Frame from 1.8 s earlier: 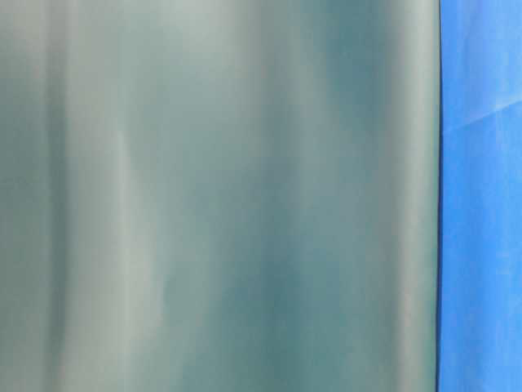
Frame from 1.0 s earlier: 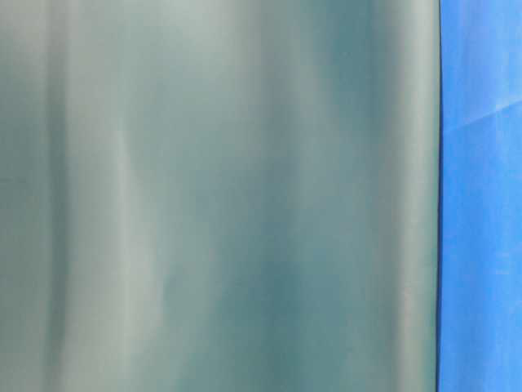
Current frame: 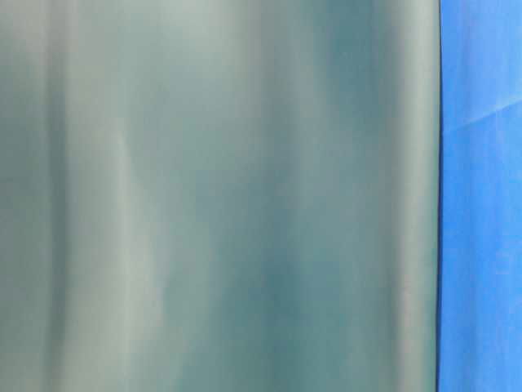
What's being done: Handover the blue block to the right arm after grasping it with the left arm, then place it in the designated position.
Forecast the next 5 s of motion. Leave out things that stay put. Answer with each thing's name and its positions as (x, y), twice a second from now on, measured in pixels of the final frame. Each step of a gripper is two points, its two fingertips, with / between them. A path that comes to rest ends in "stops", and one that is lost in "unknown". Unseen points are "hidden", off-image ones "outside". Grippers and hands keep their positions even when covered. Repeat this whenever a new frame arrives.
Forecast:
robot's left gripper: outside (175, 325)/(141, 379) (178, 177)/(146, 188) (200, 131)/(174, 126) (320, 109)/(333, 97) (346, 119)/(369, 111) (347, 121)/(371, 114) (348, 120)/(373, 114) (362, 116)/(391, 109) (463, 124)/outside outside

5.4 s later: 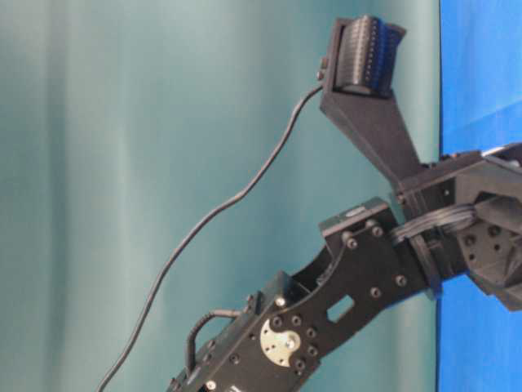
blue block: hidden hidden hidden (386, 142) (330, 148) (295, 149) (294, 148) (289, 154) (269, 169) (218, 202) (213, 229)
robot's left gripper: outside outside outside (479, 133)/(512, 127) (316, 138)/(321, 133) (300, 134)/(303, 129) (301, 135)/(304, 129) (301, 135)/(304, 129) (279, 150)/(277, 147) (217, 181)/(204, 184) (210, 207)/(197, 211)

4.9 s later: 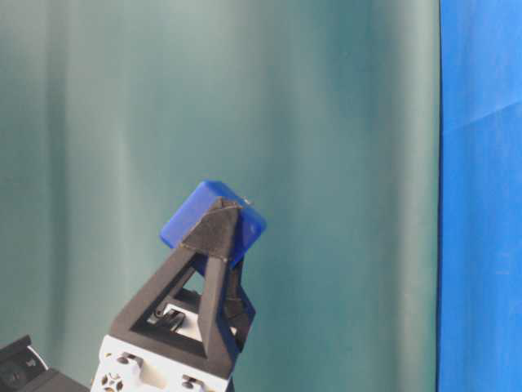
robot's right gripper: outside outside outside outside outside outside outside outside (199, 74)/(83, 101) (212, 212)/(96, 236) (214, 232)/(99, 257)

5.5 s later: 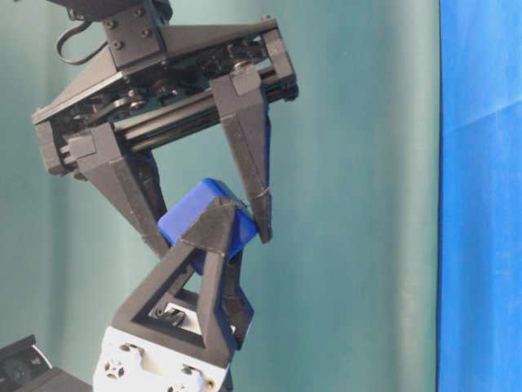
blue block: (208, 226) (207, 225) (205, 223) (198, 200) (173, 101) (162, 42) (164, 44) (165, 45) (170, 44) (168, 45) (181, 42)
robot's left gripper: (213, 208)/(199, 211) (213, 208)/(199, 211) (211, 207)/(182, 213) (207, 209)/(177, 215) (193, 239)/(159, 254) (190, 255)/(157, 275) stops
robot's right gripper: (201, 232)/(141, 247) (206, 231)/(147, 247) (205, 230)/(146, 246) (193, 219)/(133, 234) (171, 93)/(112, 111) (171, 48)/(116, 70) (148, 45)/(126, 72) (123, 48)/(142, 69) (122, 50)/(141, 70) (120, 50)/(140, 70) (128, 50)/(147, 69)

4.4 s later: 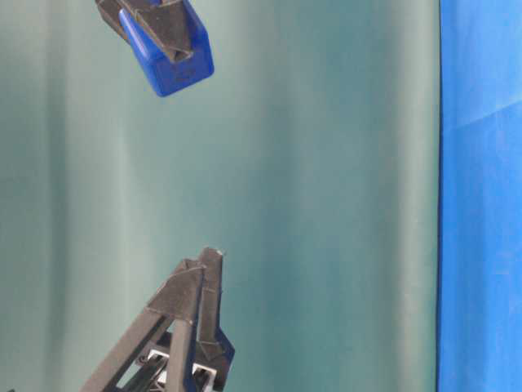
blue block: (167, 45) (178, 42) (218, 26) (254, 7) (261, 12) (304, 42) (454, 94) hidden hidden hidden hidden
robot's right gripper: (121, 50)/(140, 70) (125, 50)/(145, 70) (195, 39)/(205, 52) (224, 24)/(231, 36) (224, 25)/(231, 37) (274, 66)/(278, 79) (424, 131)/(413, 143) outside outside outside outside

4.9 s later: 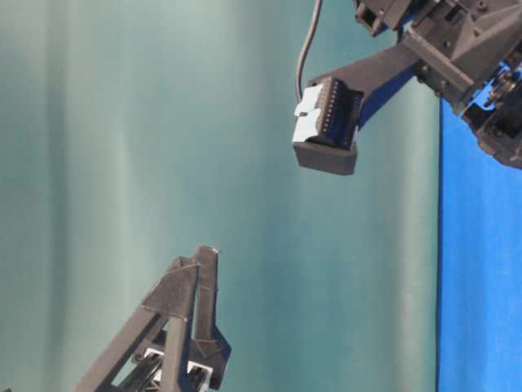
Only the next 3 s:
robot's left gripper: (185, 253)/(153, 272) (184, 252)/(152, 272) (180, 251)/(147, 270) (177, 250)/(142, 269) stops
robot's right gripper: outside (517, 216)/(489, 214) (257, 123)/(272, 134) (159, 50)/(190, 73) (133, 42)/(171, 70) (114, 33)/(156, 71) (117, 36)/(159, 74)

